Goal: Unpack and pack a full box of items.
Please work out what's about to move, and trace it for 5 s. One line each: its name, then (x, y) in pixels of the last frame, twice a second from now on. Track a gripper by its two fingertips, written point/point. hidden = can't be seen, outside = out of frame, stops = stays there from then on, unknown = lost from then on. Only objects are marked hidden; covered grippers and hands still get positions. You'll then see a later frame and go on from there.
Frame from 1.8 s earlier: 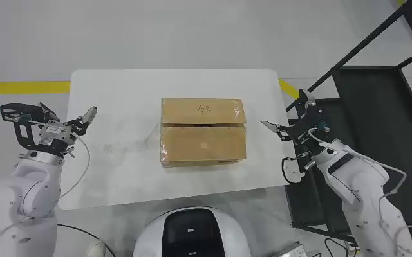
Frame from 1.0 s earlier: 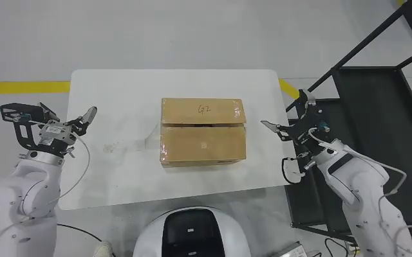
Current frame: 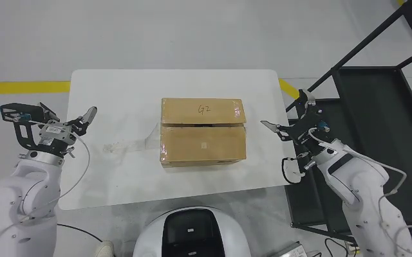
robot's right gripper: (259, 125)/(299, 89) (244, 160)/(258, 112) (244, 164)/(254, 115) (241, 155)/(247, 112) (245, 161)/(244, 121) (244, 165)/(244, 124) (239, 171)/(239, 127) stops

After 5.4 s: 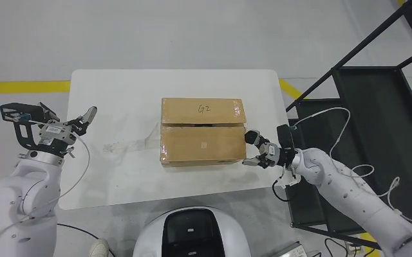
brown cardboard box: (203, 132) (203, 132) (203, 132) (203, 132) (203, 132) (203, 132) (201, 137) (200, 141) stops
robot's right gripper: (244, 165)/(244, 134) (249, 154)/(244, 136) (255, 147)/(250, 130) (257, 141)/(252, 129) (245, 138)/(241, 128) (246, 143)/(237, 133) (246, 183)/(230, 161) (236, 217)/(224, 192) (223, 204)/(225, 185) (222, 195)/(228, 177) (254, 183)/(240, 167)

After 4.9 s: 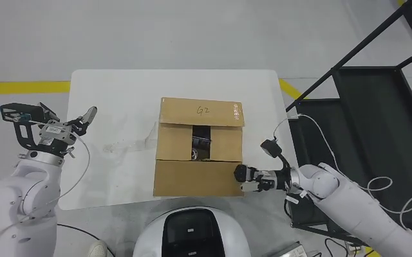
robot's left gripper: (49, 103)/(98, 110) (107, 112)/(137, 138) (144, 117)/(149, 136) (149, 124)/(154, 141) (168, 127)/(166, 130) (171, 134)/(161, 133) (172, 138)/(162, 128) (173, 107)/(160, 95) (174, 89)/(159, 75) (175, 87)/(160, 73) (172, 77)/(165, 62)
robot's right gripper: (244, 189)/(233, 172) (283, 161)/(264, 148) (291, 160)/(271, 147) stops

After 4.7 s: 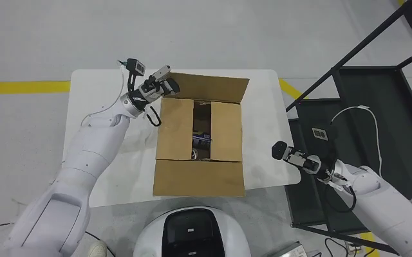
robot's left gripper: (179, 82)/(167, 68) (169, 80)/(165, 63) (167, 84)/(170, 66) (165, 92)/(171, 74) (155, 85)/(151, 67) (150, 78)/(129, 59) (138, 108)/(102, 94) (134, 108)/(97, 95) (146, 124)/(128, 108) (137, 113)/(114, 97) (138, 111)/(114, 96)
robot's right gripper: (291, 160)/(271, 147) (291, 160)/(271, 147) (291, 160)/(271, 147) (291, 160)/(271, 147) (291, 160)/(271, 147) (266, 161)/(249, 153) (226, 150)/(220, 154) (225, 139)/(218, 146) (208, 140)/(210, 145) (184, 153)/(195, 156) (182, 146)/(192, 145)

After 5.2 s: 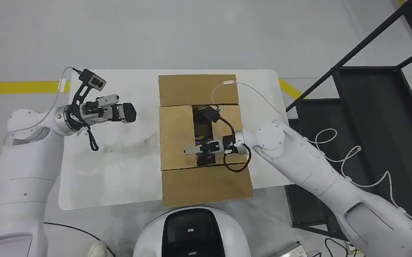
robot's left gripper: (138, 111)/(115, 98) (138, 108)/(114, 94) (130, 80)/(95, 66) (131, 111)/(120, 96) (136, 133)/(142, 122) (141, 124)/(147, 115) (170, 102)/(170, 100) (212, 116)/(223, 115) (221, 120)/(236, 118) (210, 122)/(226, 123) (224, 114)/(236, 113)
robot's right gripper: (185, 151)/(197, 151) (174, 159)/(185, 157) (138, 171)/(145, 157) (132, 171)/(141, 157) (177, 153)/(184, 143) (203, 156)/(207, 145) (215, 149)/(219, 142) (237, 149)/(238, 146) (239, 151)/(239, 149) (227, 158)/(228, 154) (214, 170)/(216, 162)

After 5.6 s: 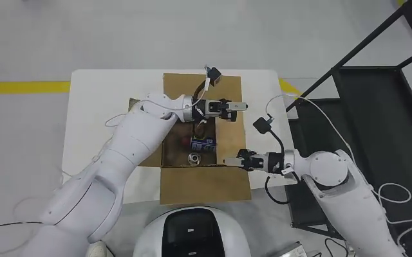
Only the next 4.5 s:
robot's left gripper: (240, 113)/(245, 106) (212, 116)/(223, 112) (218, 126)/(232, 126) (235, 116)/(243, 112) (250, 117)/(255, 108) (248, 117)/(255, 108) (246, 106)/(251, 97) (207, 93)/(211, 91) (164, 112)/(165, 115) (151, 127)/(156, 129)
robot's right gripper: (224, 162)/(236, 157) (240, 161)/(241, 155) (243, 166)/(241, 158) (233, 173)/(230, 162) (233, 170)/(231, 162) (230, 166)/(233, 159) (245, 153)/(255, 155) (248, 154)/(261, 159) (233, 155)/(246, 159) (237, 139)/(251, 143)

